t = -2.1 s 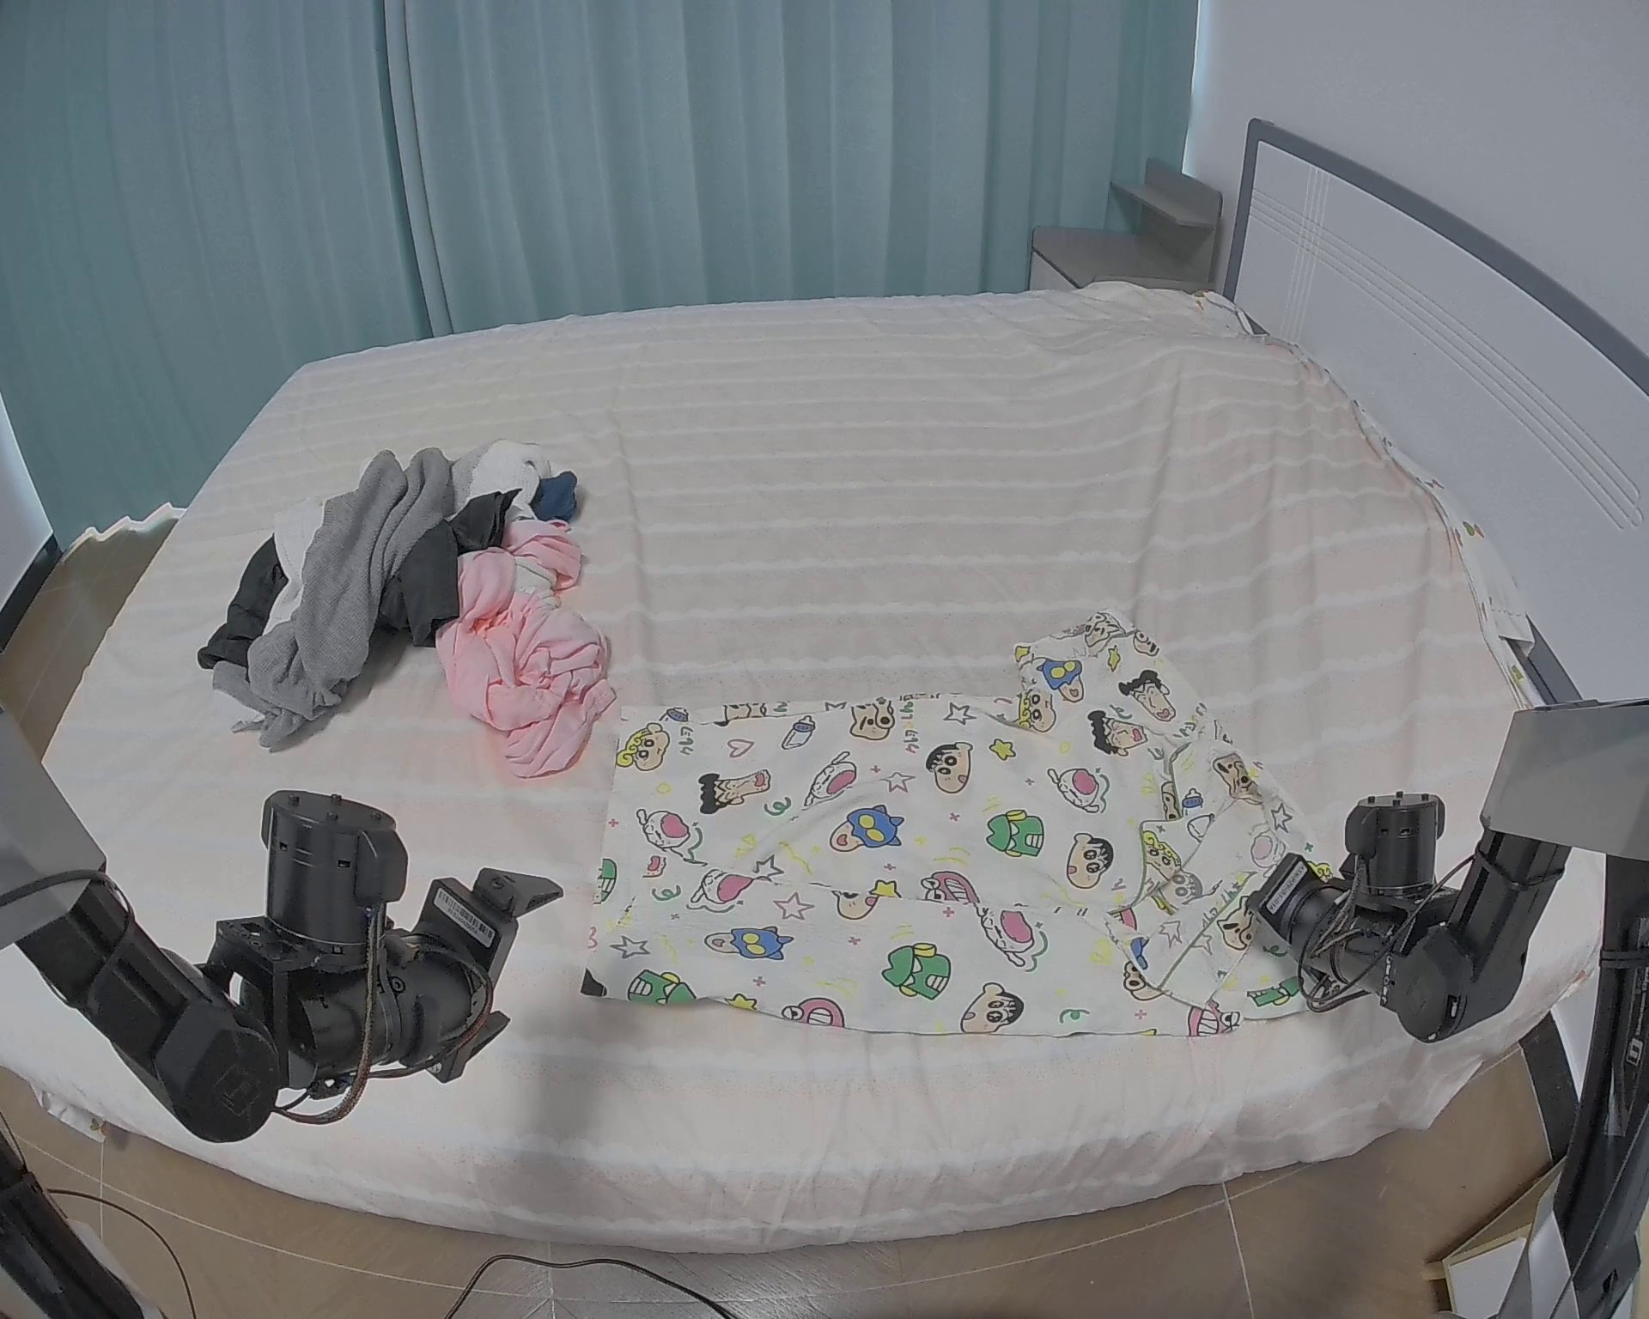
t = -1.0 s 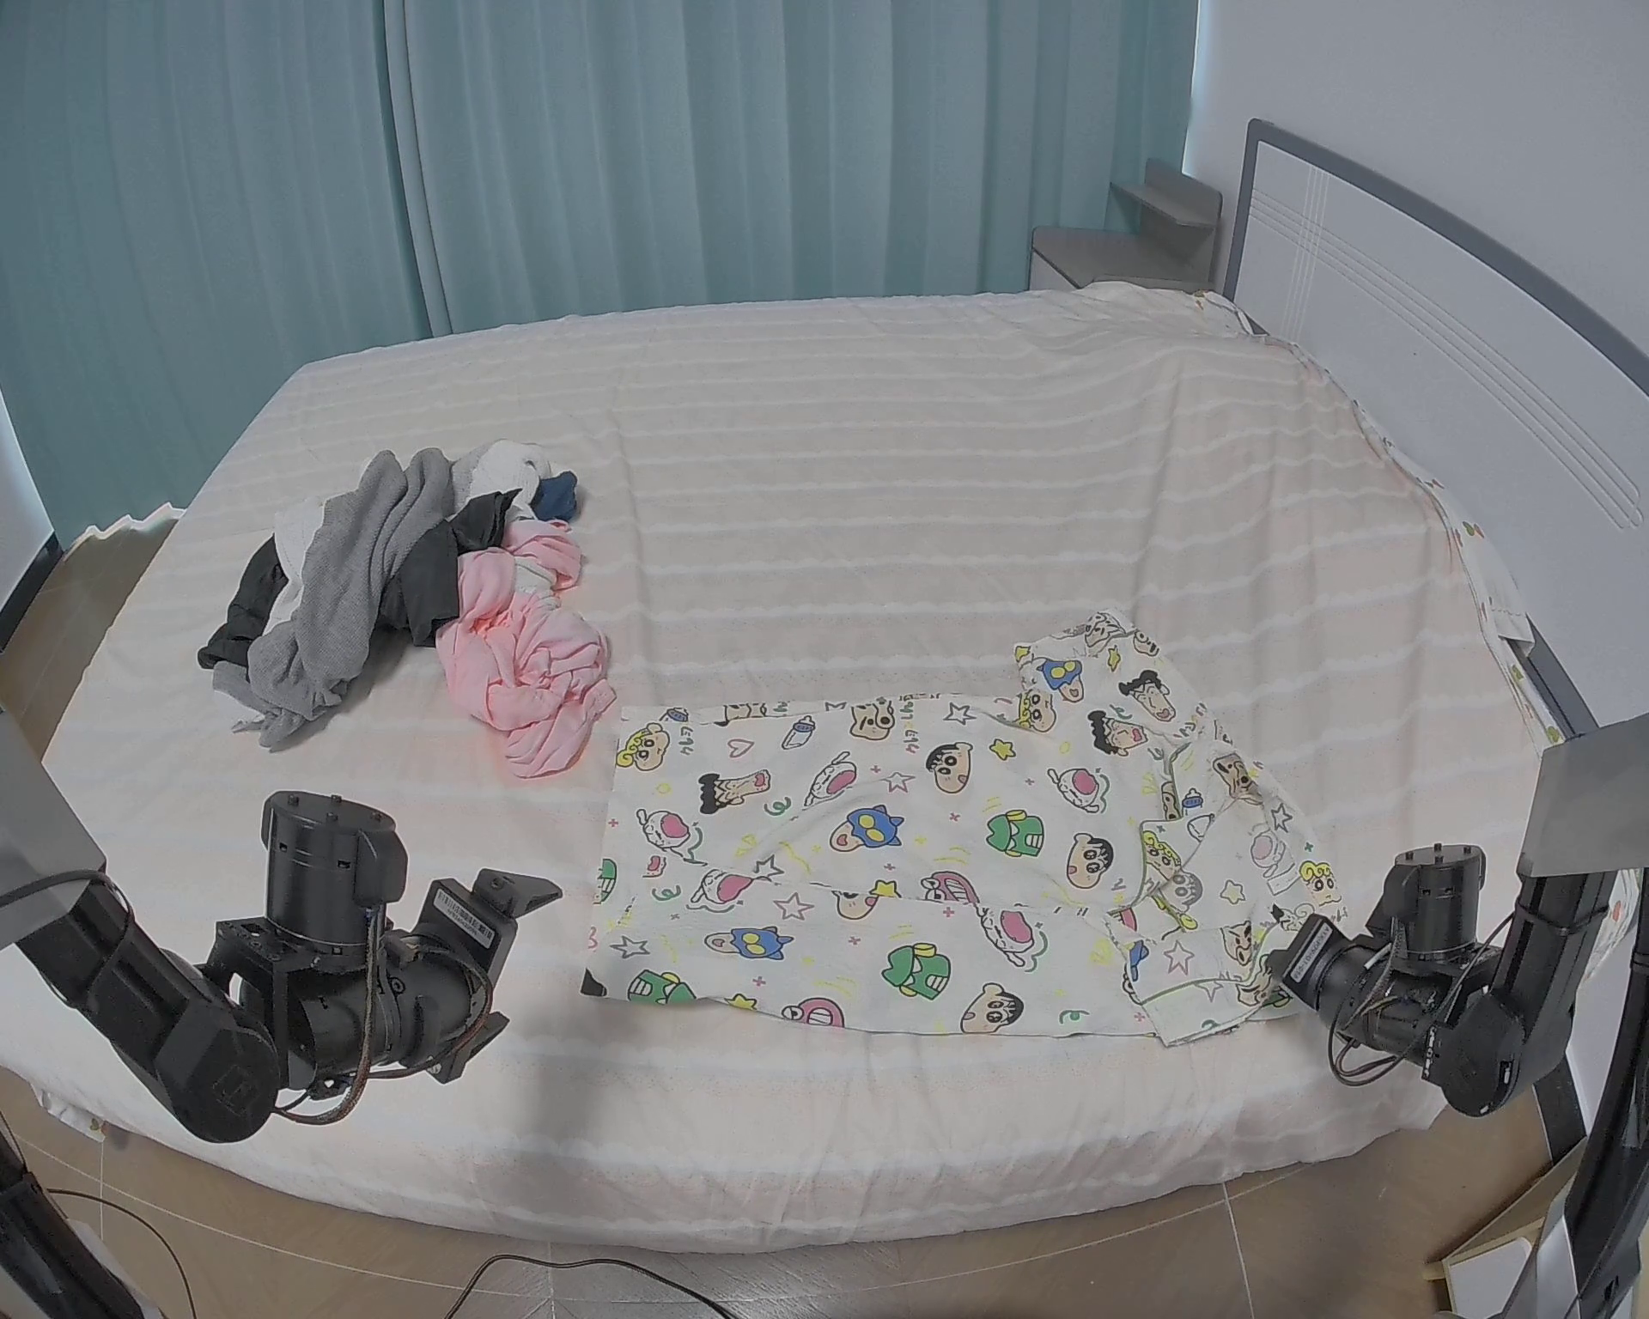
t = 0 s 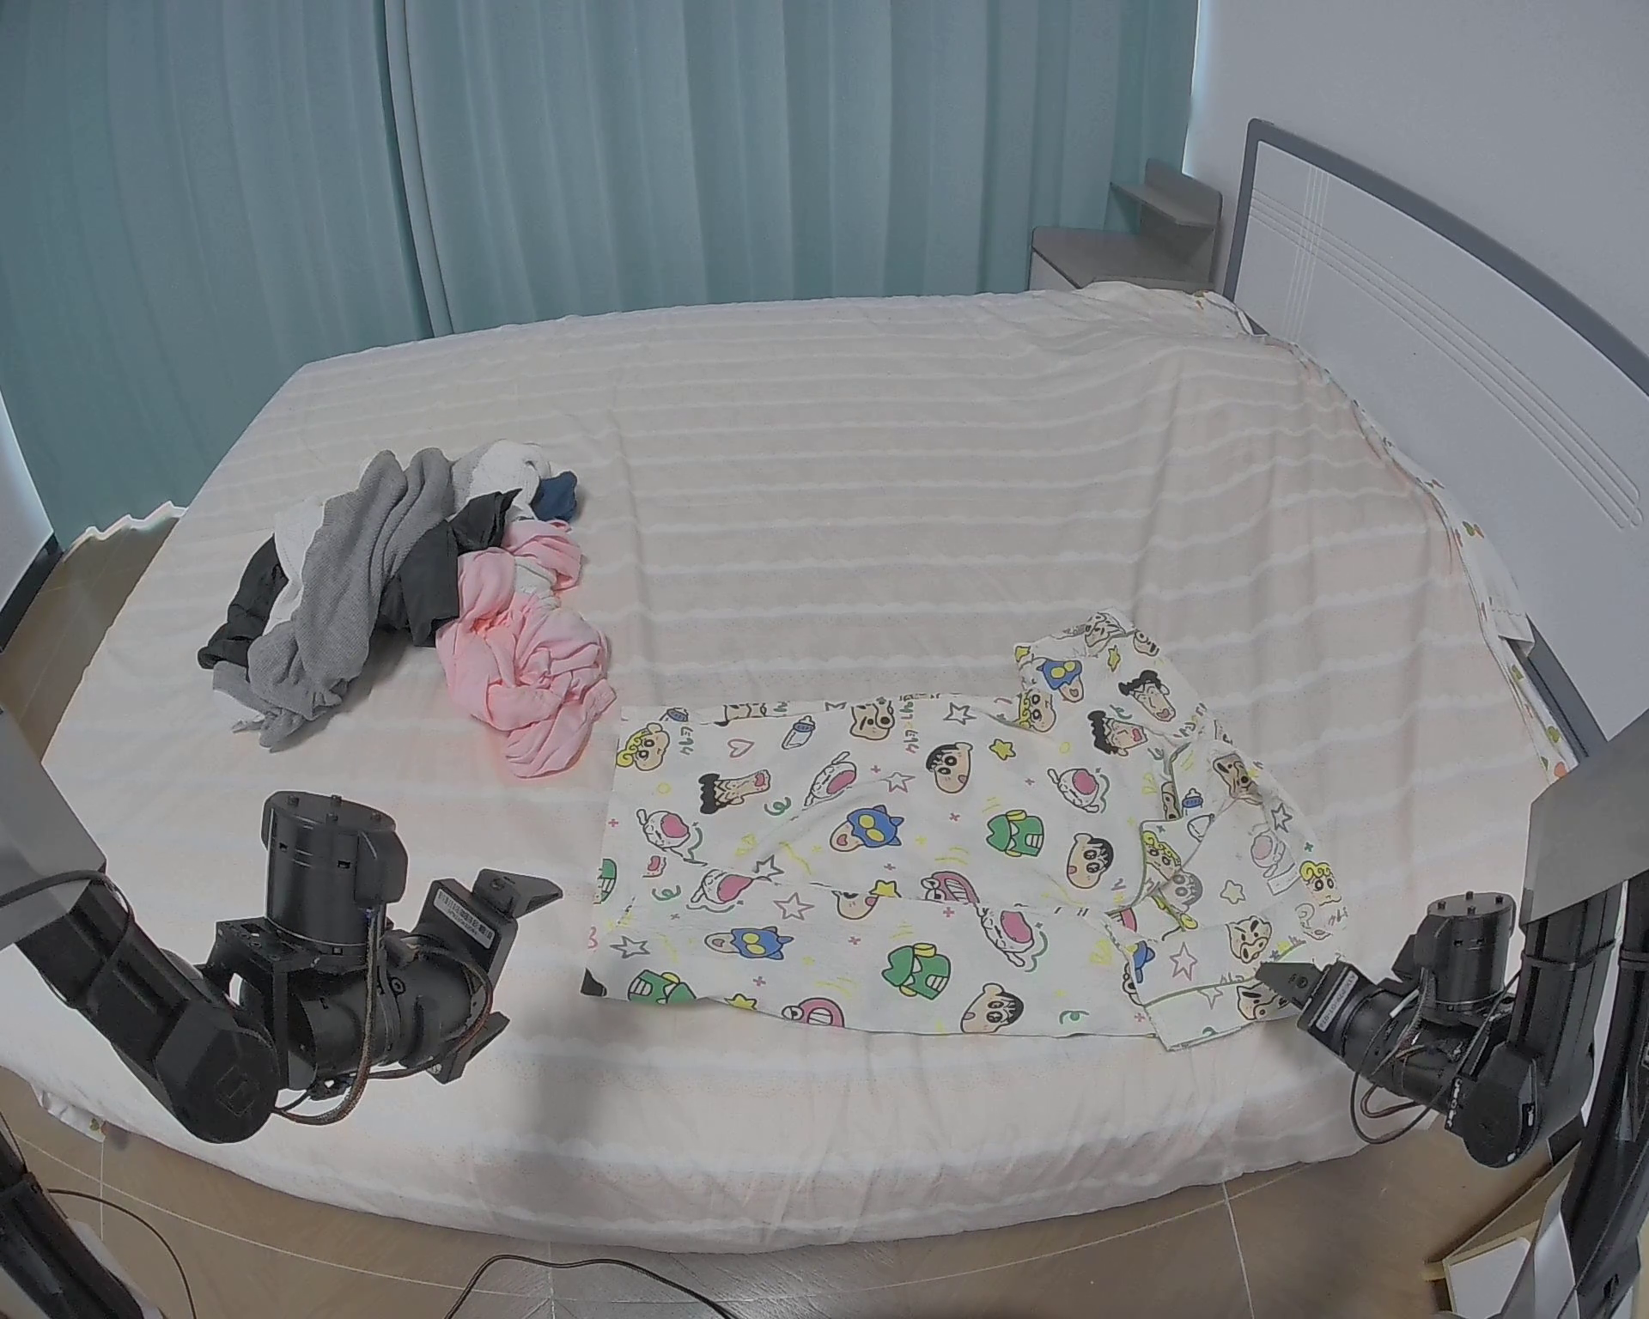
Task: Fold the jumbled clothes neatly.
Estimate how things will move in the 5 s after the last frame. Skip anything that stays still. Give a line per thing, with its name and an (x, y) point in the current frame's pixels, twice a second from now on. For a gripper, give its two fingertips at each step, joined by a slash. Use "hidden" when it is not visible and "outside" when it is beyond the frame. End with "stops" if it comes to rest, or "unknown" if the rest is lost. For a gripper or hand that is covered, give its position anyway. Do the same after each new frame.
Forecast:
robot's left gripper: (502, 1013)/(550, 892) (502, 1016)/(550, 895) (503, 1020)/(552, 899) (535, 1035)/(591, 917) (624, 1067)/(701, 966) (640, 1025)/(722, 932) (655, 977)/(673, 957) (639, 997)/(643, 993) (635, 1008)/(639, 1004) (634, 1008)/(638, 1004) (626, 1031)/(630, 1027)
robot's right gripper: (1266, 959)/(1333, 1013) (1253, 870)/(1322, 922) (1225, 900)/(1295, 948) (1272, 875)/(1339, 928) (1313, 866)/(1379, 922) (1326, 862)/(1390, 918) (1311, 923)/(1378, 979) (1276, 991)/(1346, 1043) (1266, 954)/(1333, 1011) (1270, 941)/(1312, 977) (1291, 953)/(1296, 958)

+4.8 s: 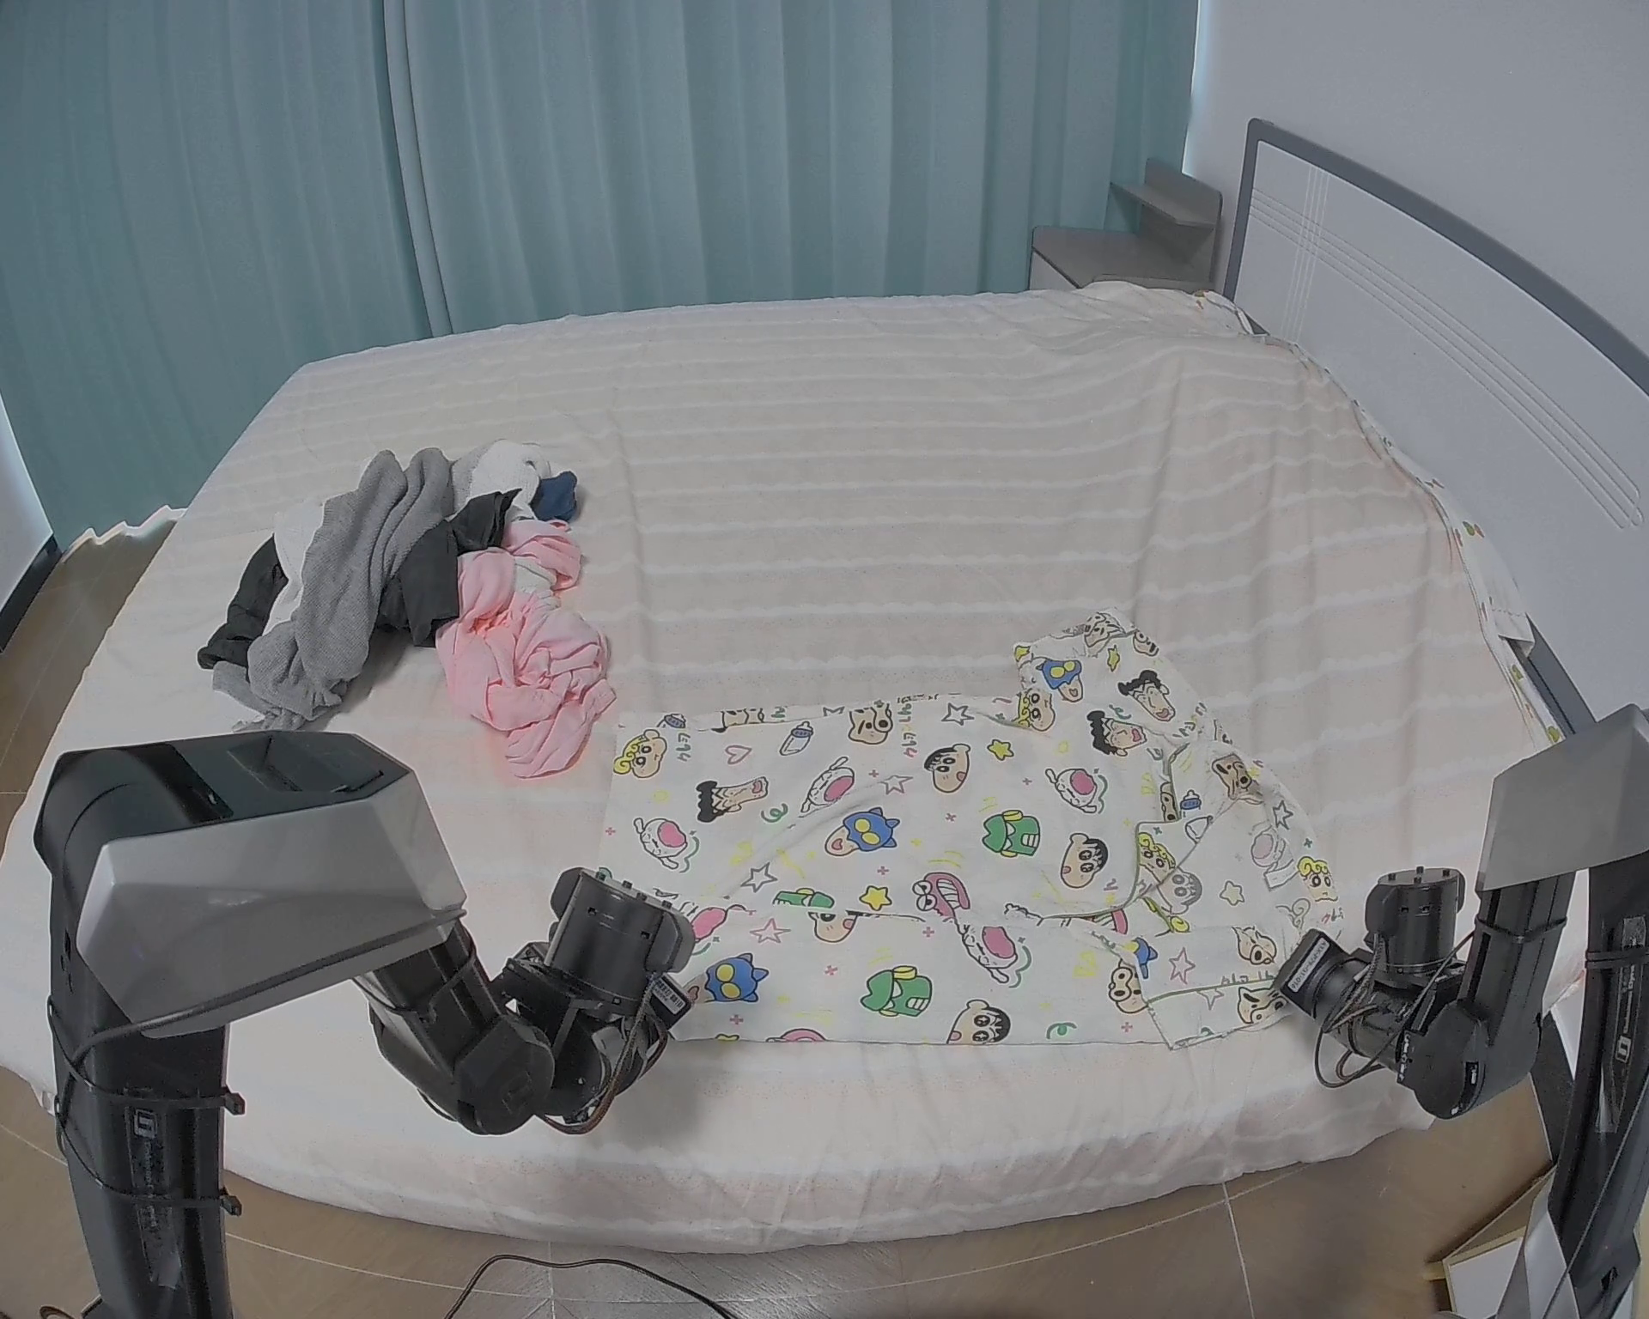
robot's left gripper: (633, 1012)/(636, 1008) (616, 1044)/(619, 1040) (606, 1053)/(610, 1049) (577, 1036)/(581, 1032) (534, 1030)/(630, 967) (575, 1002)/(667, 945) (635, 994)/(659, 980) (629, 1030)/(634, 1028) (621, 1042)/(626, 1040) (562, 1065)/(662, 1018) (524, 1003)/(628, 943)
robot's right gripper: (1289, 954)/(1294, 958) (1295, 957)/(1300, 962) (1298, 973)/(1302, 977) (1301, 970)/(1306, 974) (1303, 968)/(1308, 972) (1302, 966)/(1307, 970) (1302, 964)/(1306, 968) (1305, 971)/(1310, 975) (1304, 989)/(1309, 993) (1277, 974)/(1333, 1010) (1316, 959)/(1387, 1004)

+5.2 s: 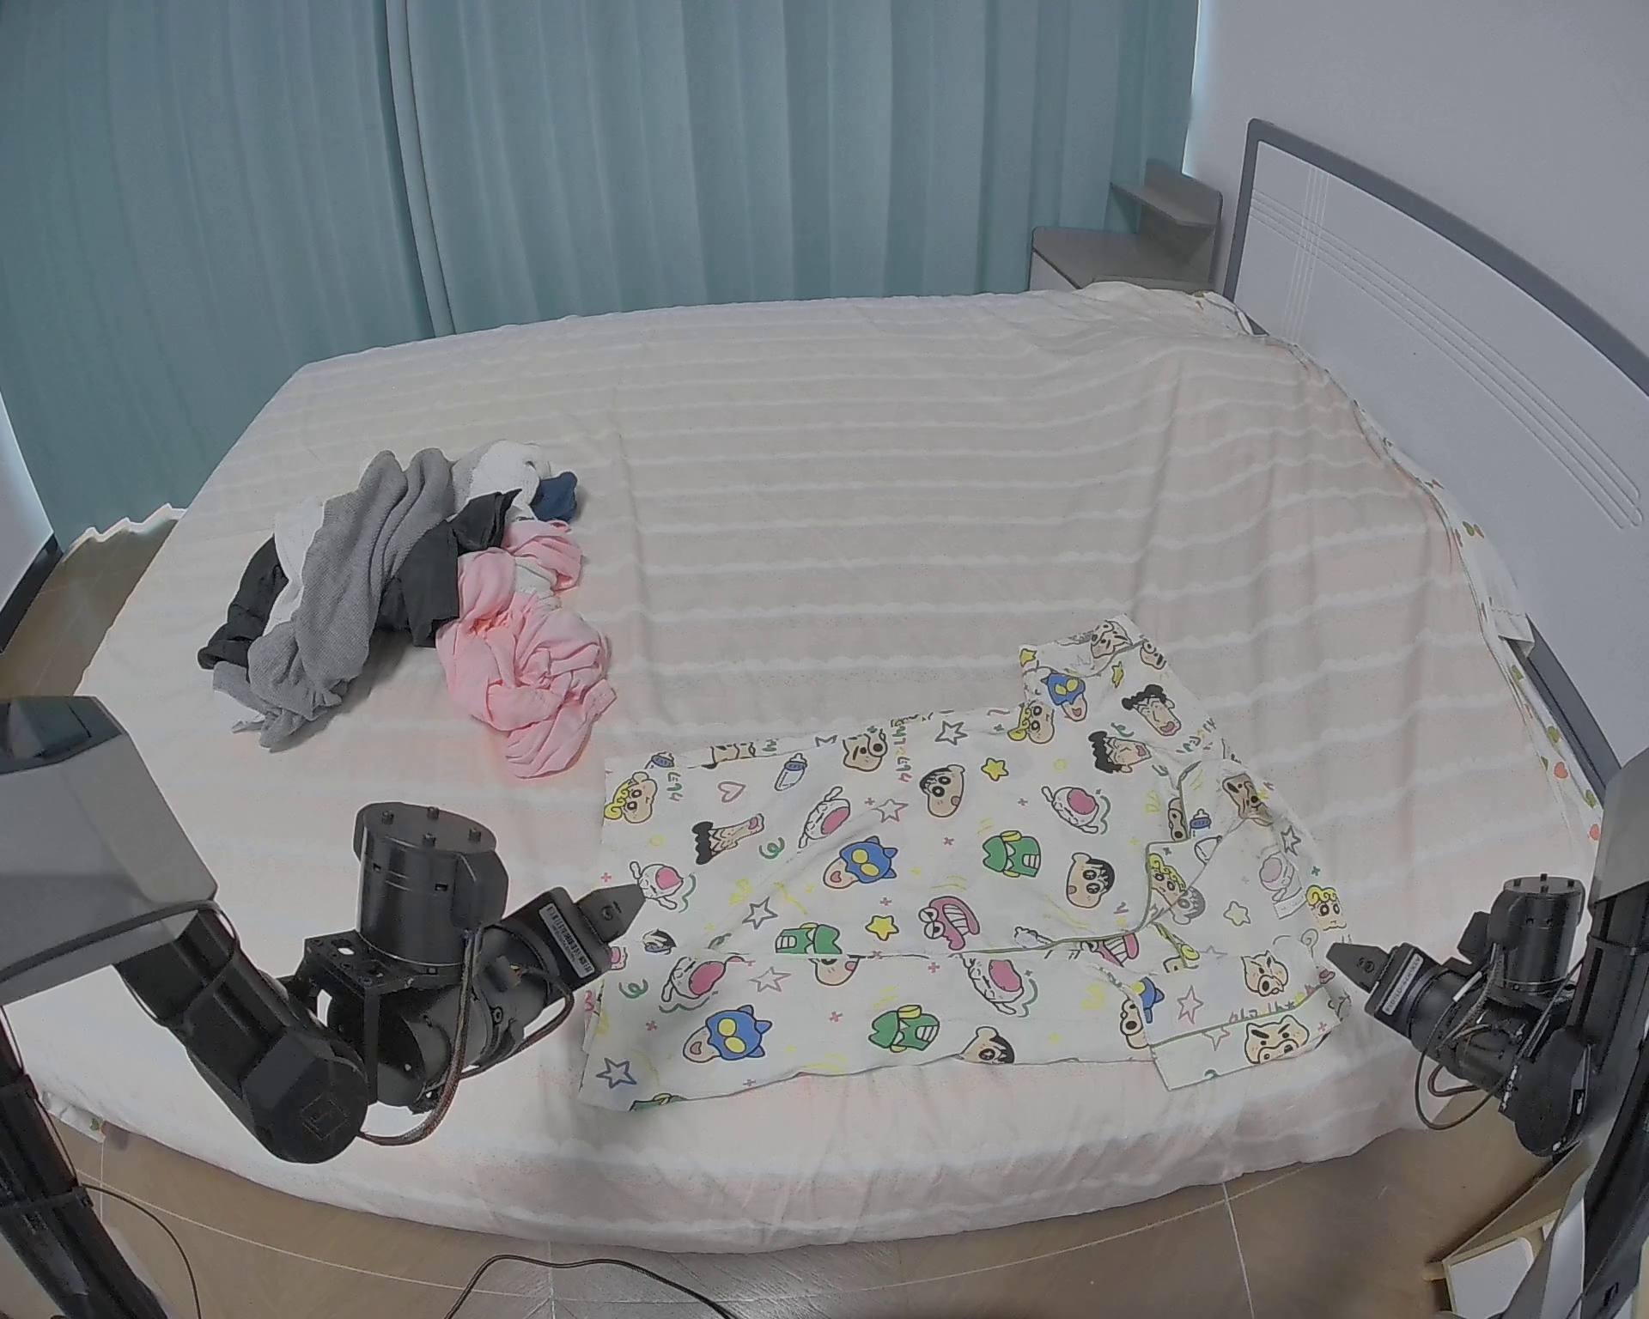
white cartoon-print shirt: (956, 897) (956, 897) (961, 961) (964, 1032) (938, 1038) (887, 1048) (861, 1055) stops
robot's left gripper: (524, 959)/(629, 893) (549, 921)/(654, 847) (595, 934)/(707, 866) (590, 959)/(699, 888) (604, 964)/(717, 895) (582, 952)/(693, 885) (451, 905)/(562, 896) (436, 912)/(533, 913) (473, 936)/(564, 933) (513, 941)/(602, 926) (550, 941)/(555, 940)
robot's right gripper: (1337, 938)/(1406, 985) (1347, 913)/(1415, 961) (1346, 910)/(1415, 957) (1344, 910)/(1413, 956) (1341, 912)/(1410, 958) (1340, 911)/(1408, 957) (1336, 914)/(1404, 958) (1328, 906)/(1400, 944) (1331, 900)/(1403, 939) (1333, 896)/(1405, 935) (1322, 871)/(1392, 908)

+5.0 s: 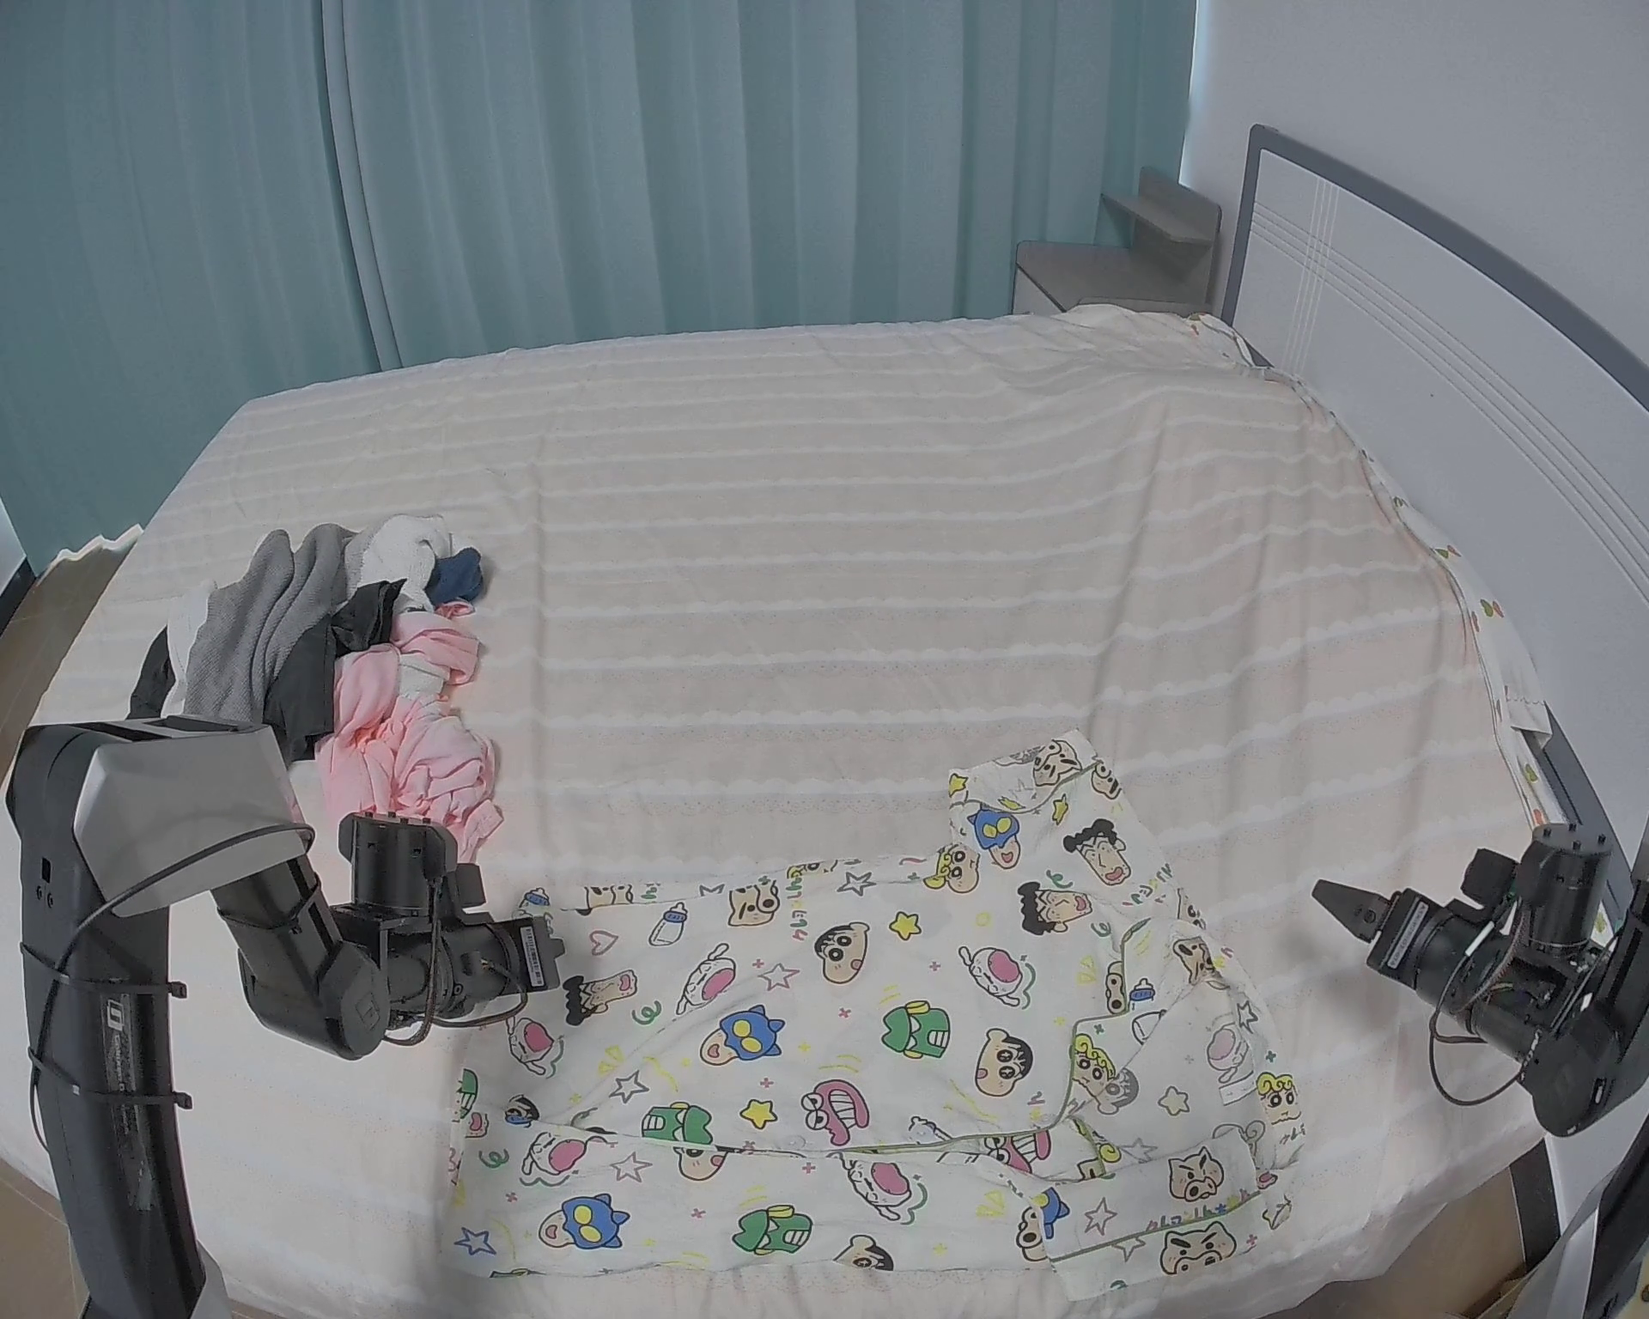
white cartoon-print shirt: (861, 1056) (856, 1054) (856, 1054) (856, 1054) (856, 1054) (855, 1051) (852, 1038) (850, 1039) (855, 1072) (861, 1099) (867, 1120)
robot's left gripper: (550, 941)/(555, 940) (521, 921)/(526, 920) (529, 923)/(534, 922) (541, 932)/(546, 932) (536, 928)/(541, 928) (521, 902)/(527, 901) (496, 846)/(501, 845) (492, 854)/(497, 853) (483, 882)/(489, 882) (482, 959)/(487, 960) (490, 1045)/(496, 1047)
robot's right gripper: (1322, 871)/(1392, 908) (1233, 762)/(1305, 801) (1118, 789)/(1192, 805) (1089, 826)/(1160, 826) (1068, 826)/(1122, 825) (1104, 817)/(1107, 817) (1134, 777)/(1137, 776) (1143, 788)/(1145, 787) (1182, 857)/(1184, 856) (1194, 966)/(1196, 964) (1202, 1045)/(1203, 1044)

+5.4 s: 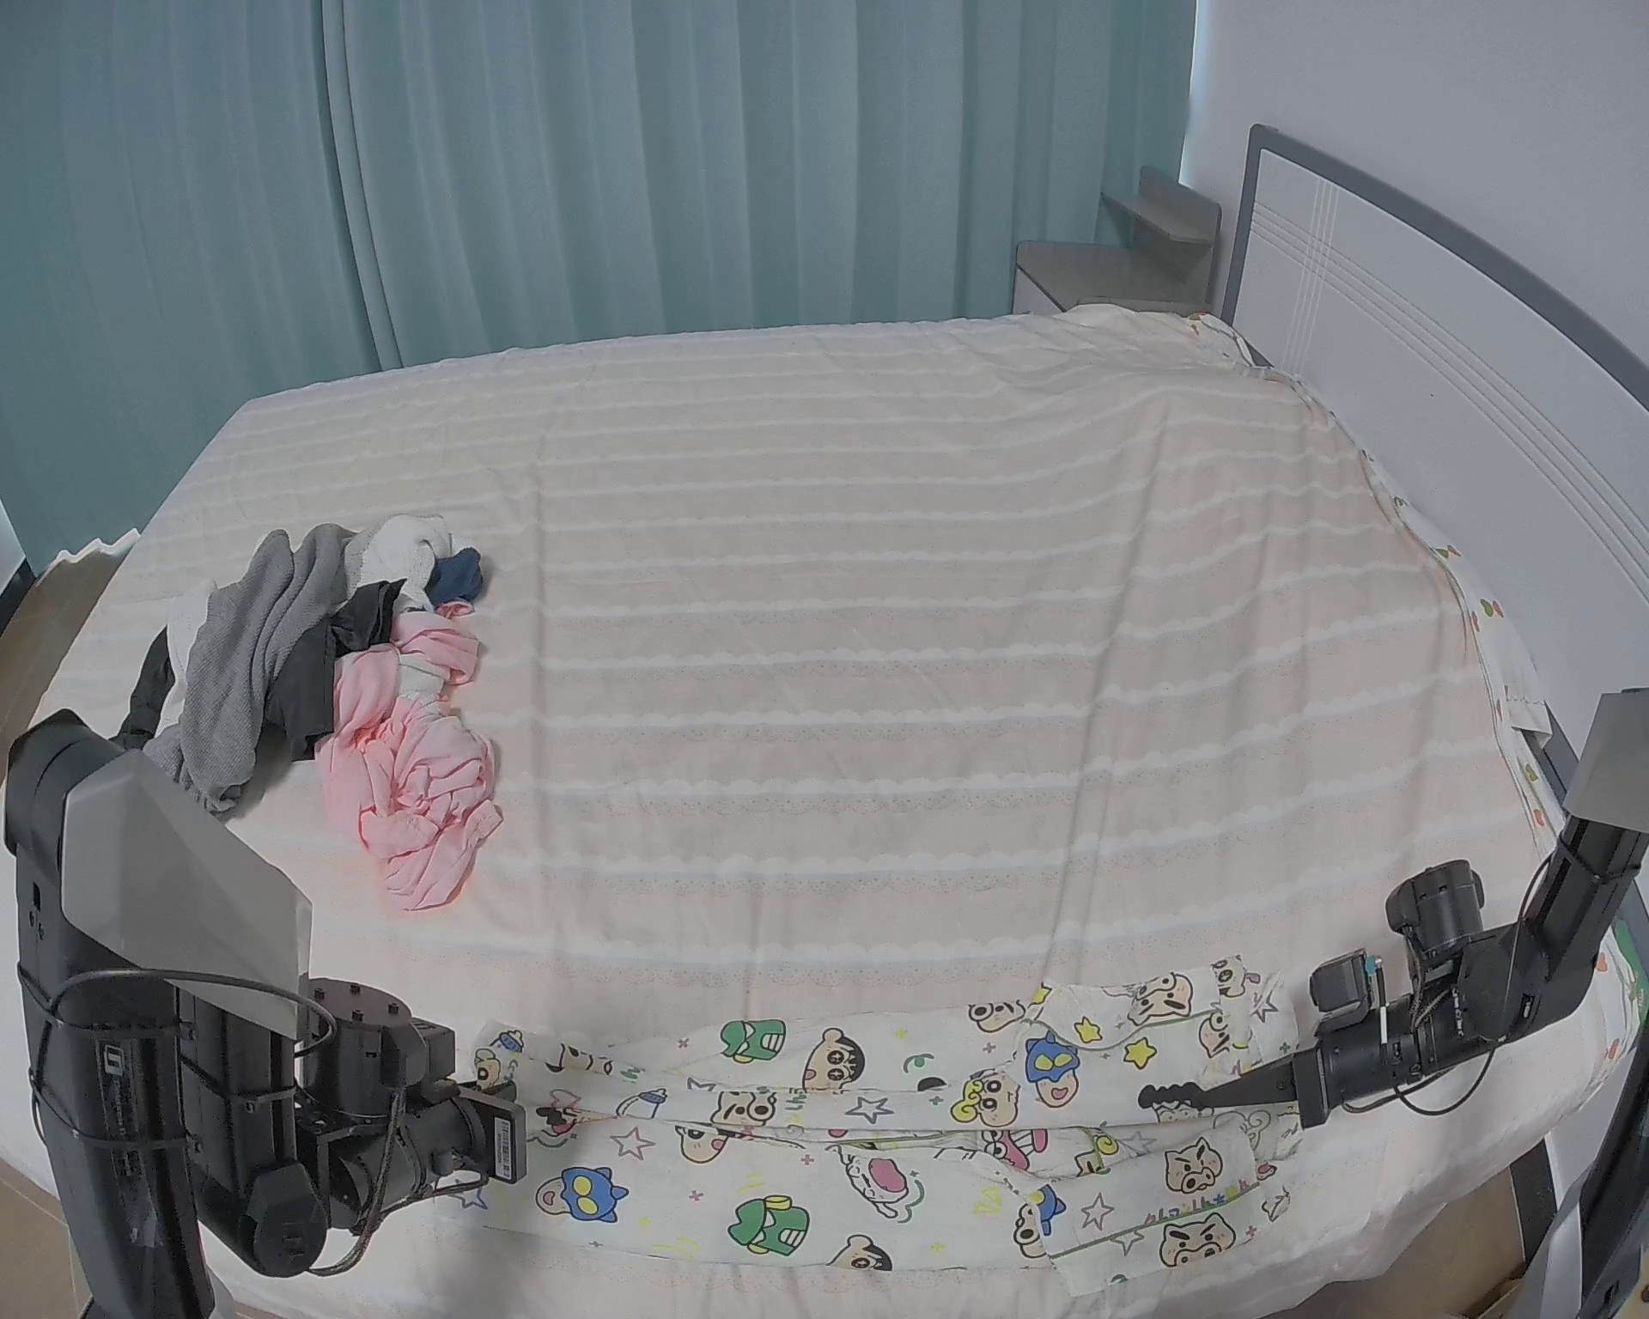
robot's left gripper: (500, 1085)/(506, 1087) (503, 1105)/(509, 1106) (466, 1103)/(552, 1128) (399, 1031)/(521, 1052) (388, 1030)/(494, 1015) (423, 1109)/(496, 1051) (447, 1113)/(503, 1038) (443, 1095)/(495, 1016) (430, 1074)/(480, 993) (455, 1087)/(518, 1021) (467, 1060)/(471, 1057)
robot's right gripper: (1202, 1087)/(1204, 1085) (1202, 1116)/(1203, 1114) (1187, 1152)/(1234, 1113) (1244, 1098)/(1295, 1057) (1279, 1069)/(1332, 1019) (1352, 1005)/(1410, 963) (1396, 967)/(1455, 939) stops

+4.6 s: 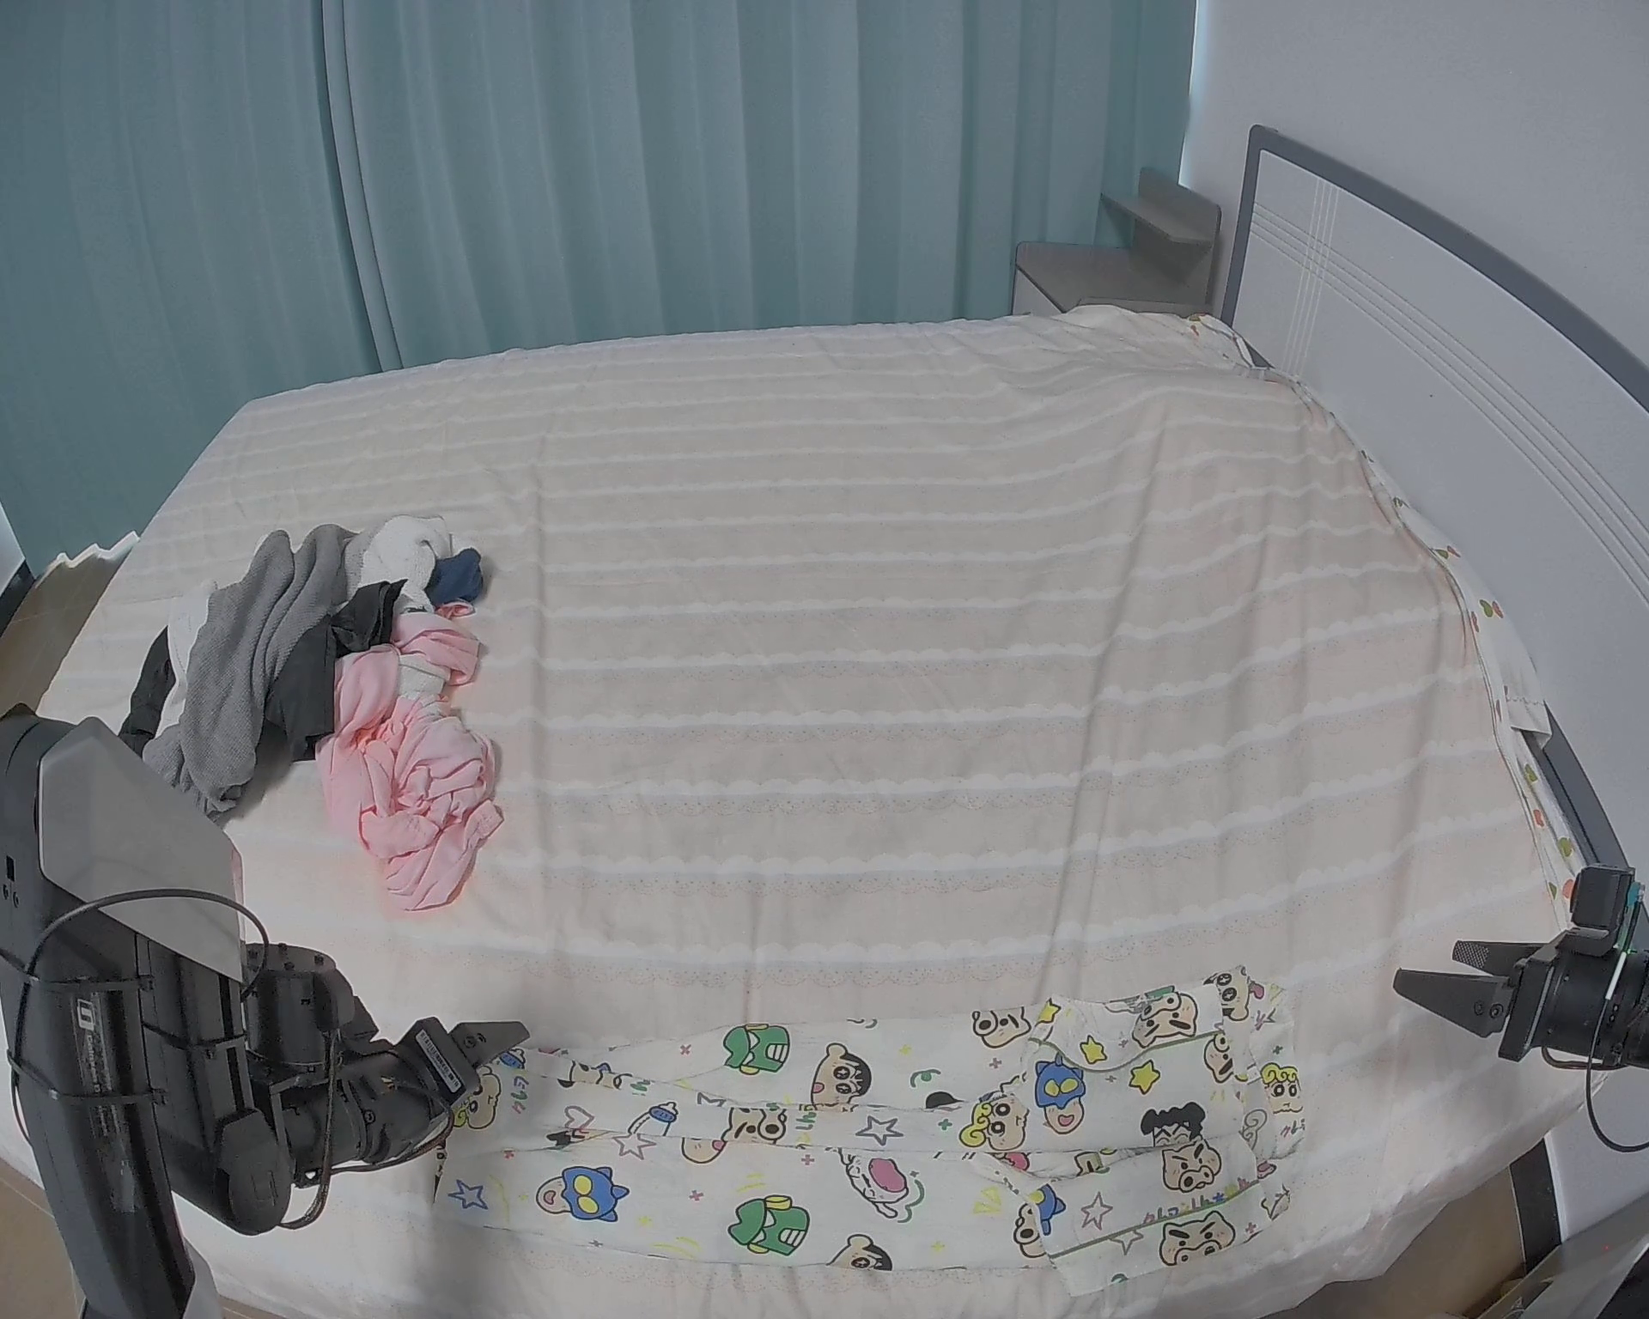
robot's left gripper: (461, 1089)/(518, 1031) (464, 1052)/(468, 1050) (494, 996)/(499, 995) (496, 1048)/(501, 1050) (460, 1065)/(501, 1073) (436, 1077)/(533, 1056) (435, 1056)/(490, 976) stops
robot's right gripper: (1401, 964)/(1459, 937) (1400, 965)/(1459, 938) (1401, 965)/(1459, 940) (1402, 965)/(1460, 941) (1394, 984)/(1452, 960) (1354, 961)/(1411, 942) (1213, 945)/(1284, 938) (1149, 974)/(1224, 964) (1151, 1009)/(1203, 1002) (1199, 985)/(1202, 984) (1202, 983)/(1226, 980)

